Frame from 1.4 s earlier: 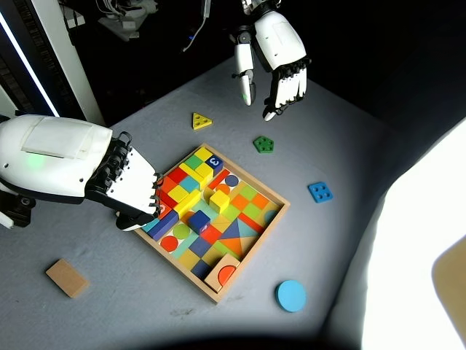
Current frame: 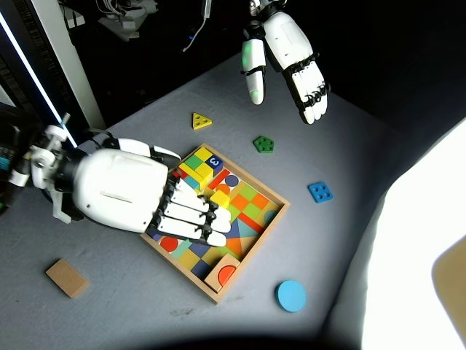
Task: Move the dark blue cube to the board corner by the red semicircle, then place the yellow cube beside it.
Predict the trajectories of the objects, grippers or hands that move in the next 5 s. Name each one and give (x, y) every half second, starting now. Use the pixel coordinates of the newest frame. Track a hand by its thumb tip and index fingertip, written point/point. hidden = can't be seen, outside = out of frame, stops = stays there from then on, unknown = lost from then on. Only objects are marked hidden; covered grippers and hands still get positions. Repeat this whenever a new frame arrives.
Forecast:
left robot hand: (182, 169)/(217, 213) (186, 181)/(215, 218) (189, 192)/(212, 222) (184, 202)/(208, 231) (182, 219)/(206, 254) (184, 227)/(208, 266) (185, 230)/(209, 271) (193, 213)/(218, 261) (205, 174)/(235, 216) (213, 150)/(244, 183) (209, 163)/(236, 194)
right robot hand: (257, 103)/(308, 122) (250, 104)/(302, 125) (246, 104)/(299, 125) (247, 104)/(299, 125) (247, 104)/(298, 126) (249, 104)/(300, 125) (249, 103)/(302, 124) (248, 103)/(301, 125) (250, 103)/(303, 125) stops

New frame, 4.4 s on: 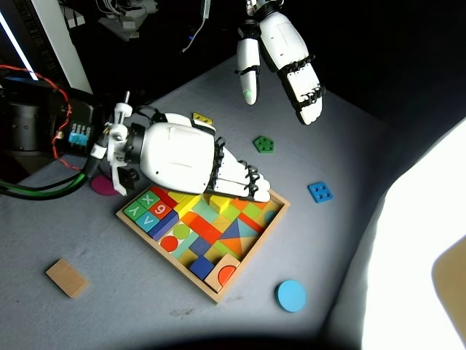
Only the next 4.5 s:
yellow cube: (219, 201) hidden hidden hidden hidden hidden hidden hidden hidden (214, 254)
left robot hand: (213, 147)/(245, 181) (210, 160)/(238, 192) (205, 175)/(229, 201) (203, 185)/(227, 212) (202, 202)/(226, 233) (199, 220)/(224, 254) (201, 213)/(226, 256) (198, 191)/(226, 240) (159, 160)/(179, 208) (127, 146)/(140, 191)
right robot hand: (250, 103)/(305, 124) (251, 103)/(305, 124) (250, 104)/(305, 124) (250, 103)/(304, 124) (250, 103)/(304, 124) (250, 103)/(305, 124) (250, 104)/(304, 125) (250, 104)/(303, 125) (245, 104)/(284, 124) (242, 104)/(267, 124)

